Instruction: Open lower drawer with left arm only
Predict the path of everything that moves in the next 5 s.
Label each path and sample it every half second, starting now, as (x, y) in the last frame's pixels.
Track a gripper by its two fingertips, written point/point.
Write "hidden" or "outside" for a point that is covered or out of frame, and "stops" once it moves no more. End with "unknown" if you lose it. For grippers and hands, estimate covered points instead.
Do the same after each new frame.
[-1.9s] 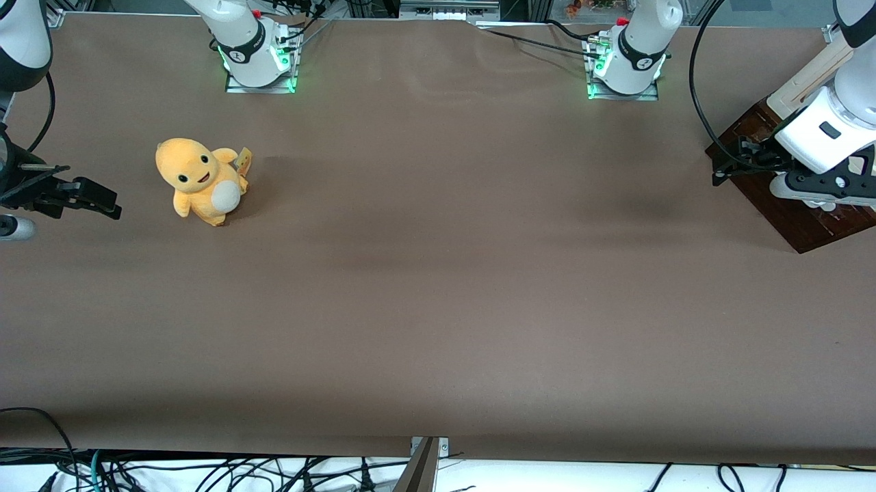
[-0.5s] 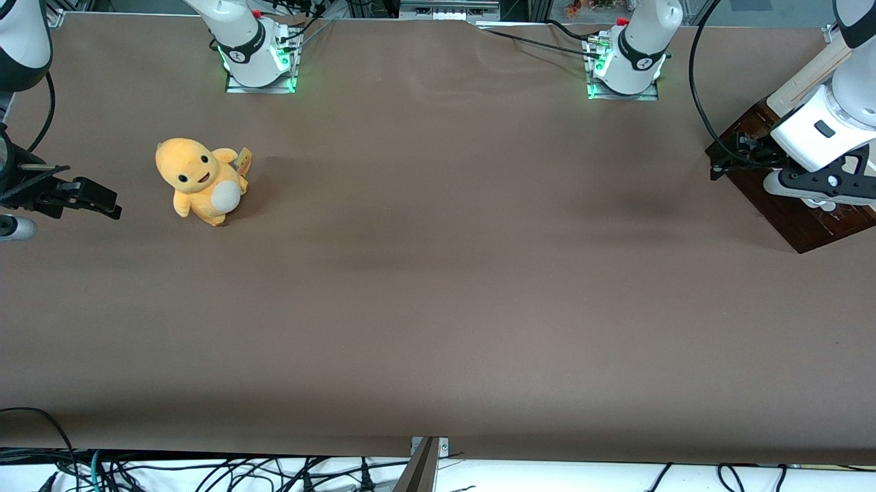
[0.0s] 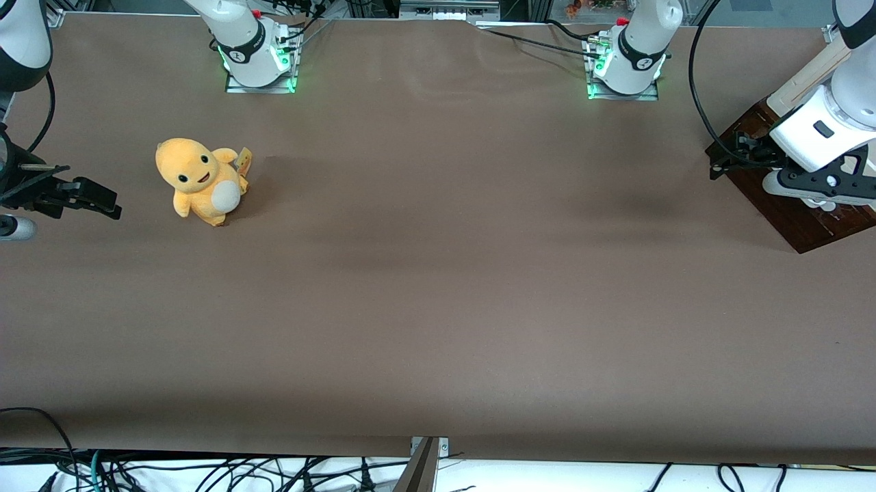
gripper: (713, 175)/(769, 182) (710, 175)/(764, 182) (738, 192)/(796, 189) (751, 200)/(806, 182) (741, 198)/(783, 176) (750, 181)/(786, 162) (763, 183)/(793, 164) (783, 177)/(797, 169) stops

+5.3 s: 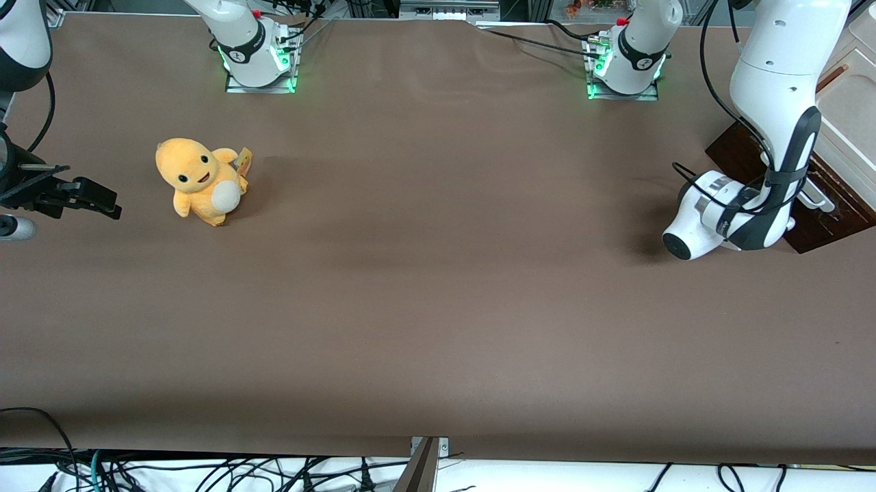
dark wooden drawer with white handle: (817, 171) (813, 175) (808, 178) (798, 182) (789, 186) (784, 188) stops
gripper: (786, 174)/(793, 170) (783, 178)/(789, 174) (777, 182)/(783, 178) (764, 190)/(770, 186) (756, 193)/(762, 190) (750, 196)/(756, 193) (745, 199)/(760, 190) (730, 205)/(760, 187) (691, 225)/(726, 206) (676, 236)/(721, 217) (671, 234)/(720, 225)

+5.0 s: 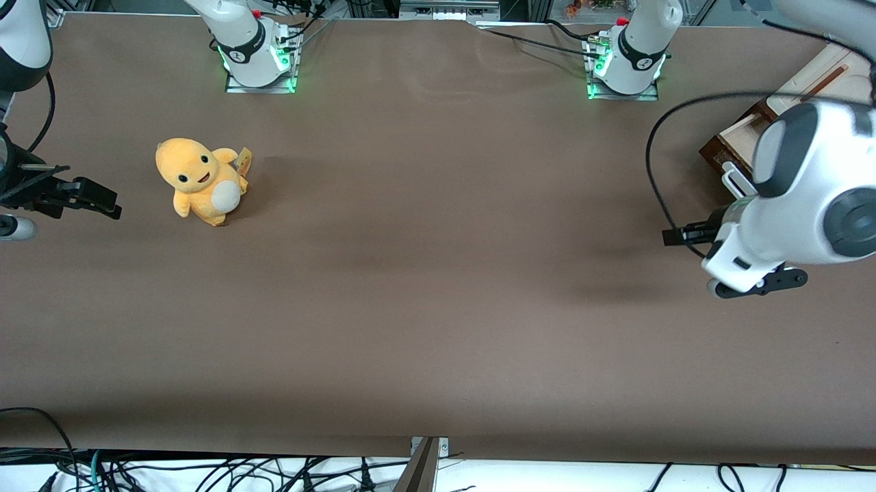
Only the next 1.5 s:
gripper: (671, 235)/(720, 225) (704, 217)/(758, 222) (715, 187)/(771, 191) (711, 184)/(767, 188)

